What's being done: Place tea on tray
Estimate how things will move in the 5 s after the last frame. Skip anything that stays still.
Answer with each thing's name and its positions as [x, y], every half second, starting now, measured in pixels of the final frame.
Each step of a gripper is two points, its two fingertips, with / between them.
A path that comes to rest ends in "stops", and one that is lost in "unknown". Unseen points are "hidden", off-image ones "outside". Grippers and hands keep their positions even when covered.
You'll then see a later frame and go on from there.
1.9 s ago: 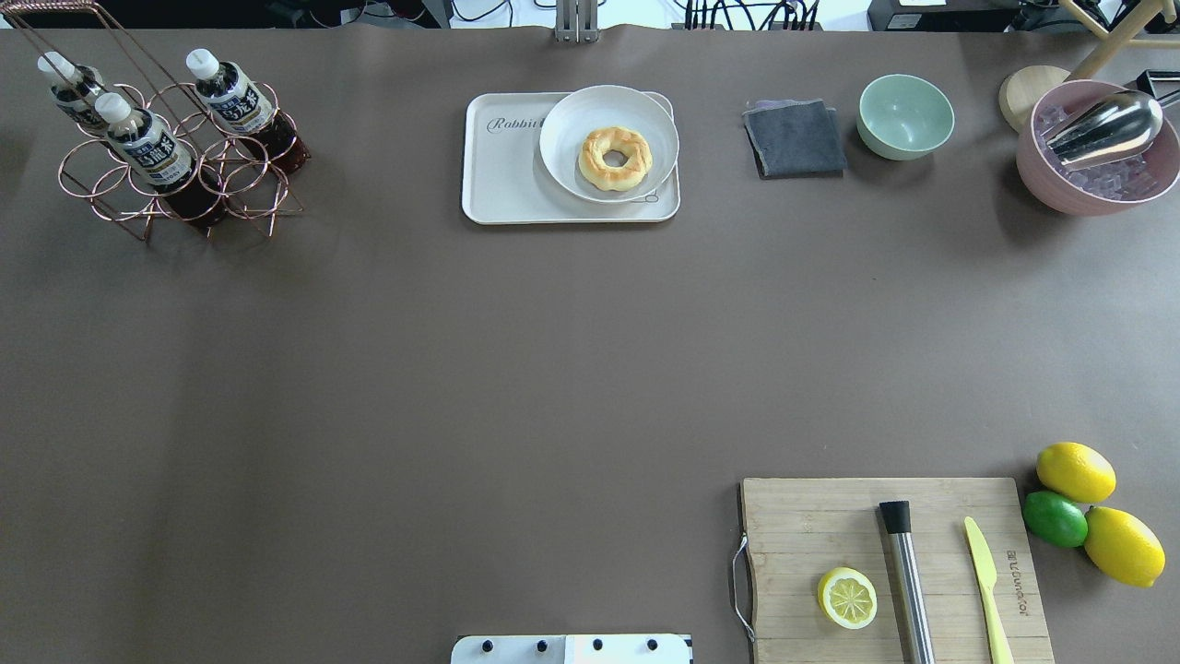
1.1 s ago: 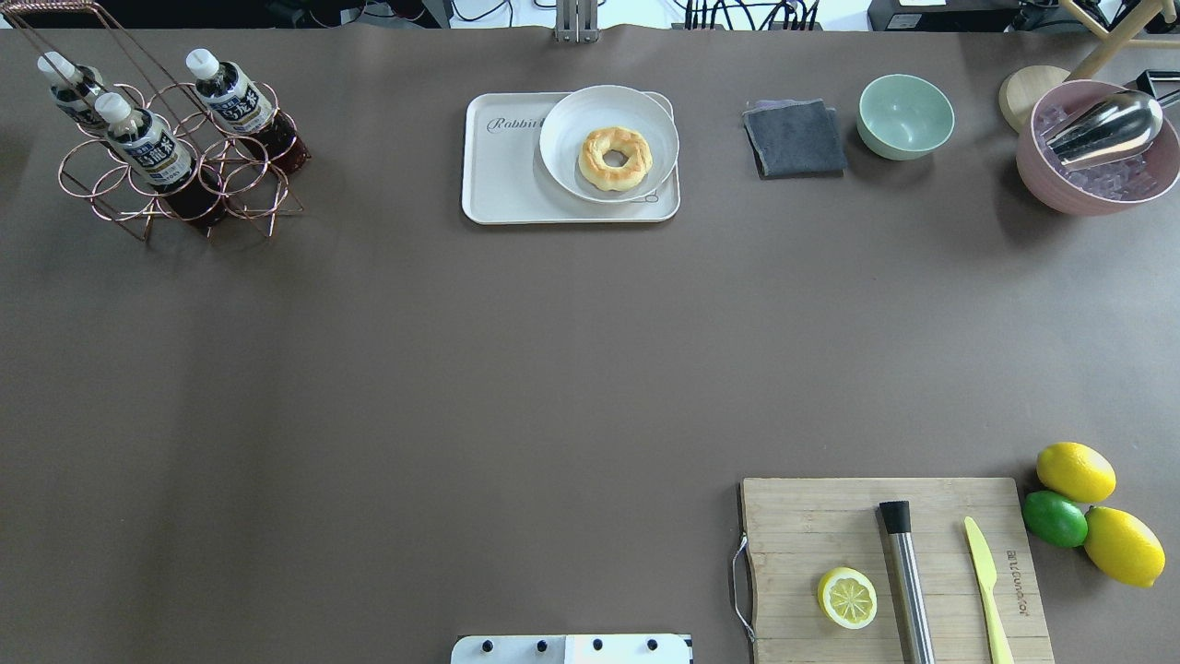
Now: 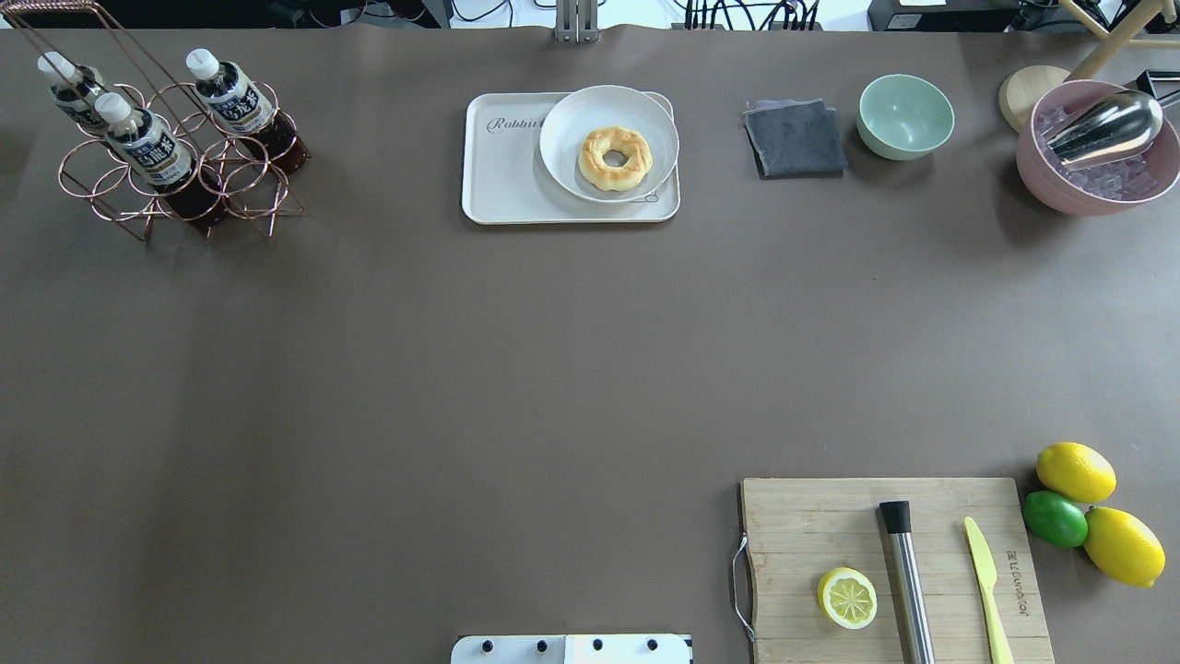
tea bottle with white cap: [162, 162] [162, 162] [162, 162] [162, 162] [162, 162] [162, 162] [162, 162] [162, 162] [162, 162] [158, 158] [137, 136]
robot's left gripper: outside outside outside outside/[49, 142] [51, 132]/[118, 137] [98, 128]/[138, 133] [98, 121]/[140, 126] [104, 108]/[147, 115] [106, 101]/[148, 109] [108, 103]/[146, 110] [113, 91]/[137, 96]
robot's right gripper: outside outside outside [1141, 218]/outside [1127, 220]/outside stops

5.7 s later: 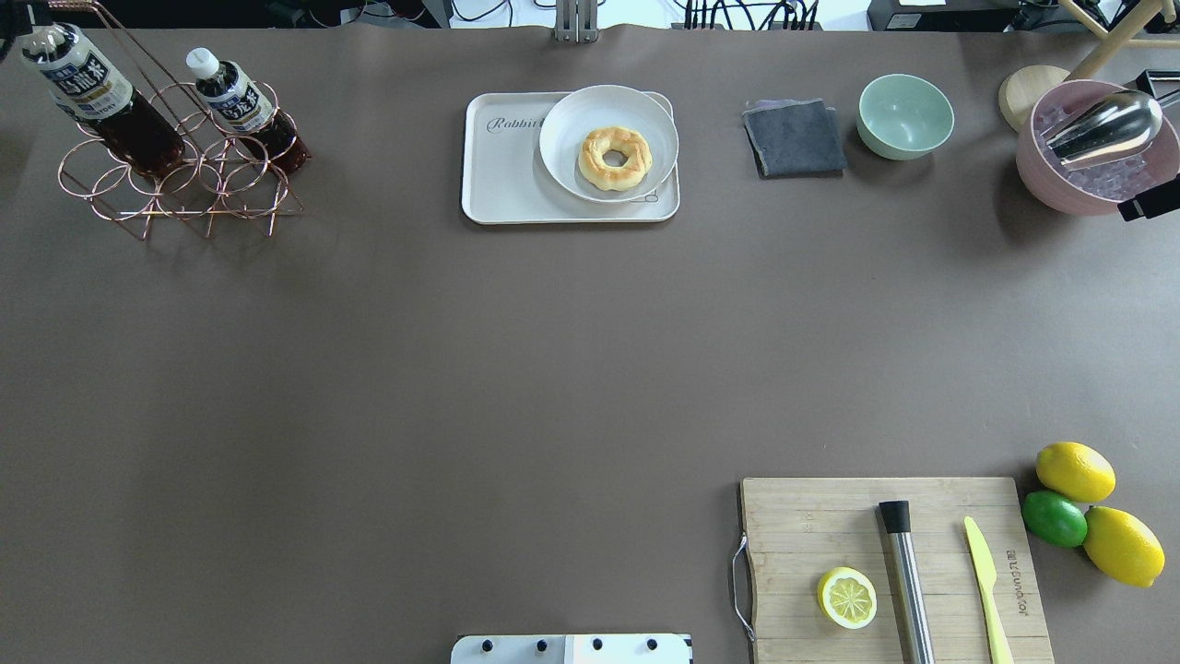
tea bottle with white cap: [107, 103] [123, 108] [308, 178] [493, 263] [562, 314] [576, 319] stops
robot's left gripper: [25, 6]/[53, 11] [35, 4]/[62, 11] [265, 81]/[292, 91] [471, 187]/[500, 198] [546, 252]/[575, 262] [561, 265]/[590, 275] [559, 265]/[588, 275] [538, 247]/[610, 266] [427, 213]/[506, 228] [245, 206]/[316, 228] [123, 235]/[190, 267]
robot's right gripper: [1126, 212]/outside [1116, 209]/[1178, 179] [1039, 199]/[1096, 162] [958, 187]/[1011, 146] [936, 188]/[988, 146] [932, 189]/[984, 147] [929, 188]/[981, 146] [906, 185]/[956, 142] [808, 193]/[857, 146] [704, 242]/[754, 187] [604, 286]/[660, 226]

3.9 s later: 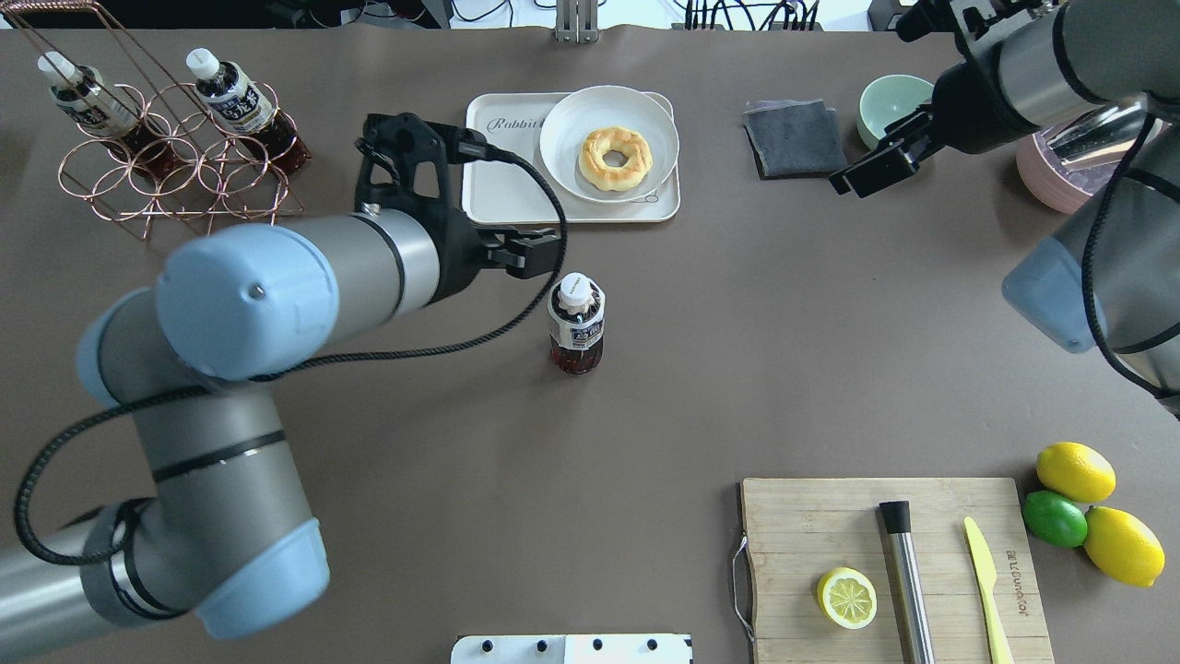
tea bottle with white cap: [577, 325] [577, 325] [577, 325] [577, 325] [577, 325] [577, 325] [577, 325] [569, 327] [545, 308] [506, 251] [476, 153]
robot's left gripper: [471, 223]/[553, 240] [288, 199]/[360, 217] [148, 230]/[215, 260] [105, 239]/[172, 272] [106, 237]/[172, 270] [106, 237]/[172, 270] [108, 235]/[174, 268] [109, 234]/[175, 267] [96, 234]/[162, 265] outside outside
robot's right gripper: [838, 183]/[889, 138] [733, 225]/[782, 173] [630, 275]/[684, 215] [557, 328]/[614, 266] [534, 317]/[591, 260] [538, 308]/[591, 259] [538, 303]/[586, 269] [545, 297]/[570, 281] [522, 277]/[548, 262] [484, 210]/[512, 196] [439, 100]/[467, 89]

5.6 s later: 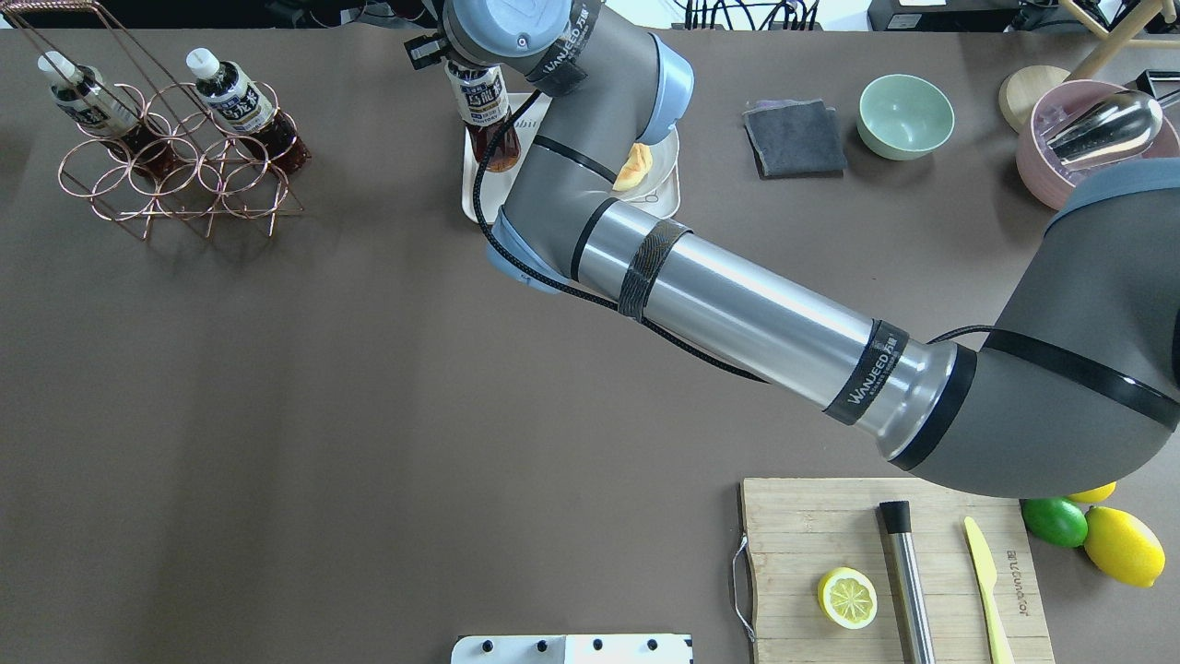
tea bottle with white cap: [485, 100] [492, 112] [495, 116] [497, 119] stops
robot's right gripper: [450, 50]/[476, 40] [459, 62]/[484, 53] [463, 67]/[488, 58] [460, 67]/[496, 55] [490, 50]/[560, 38] [684, 59]/[751, 57] [962, 135]/[1030, 127] [1173, 251]/outside outside outside outside

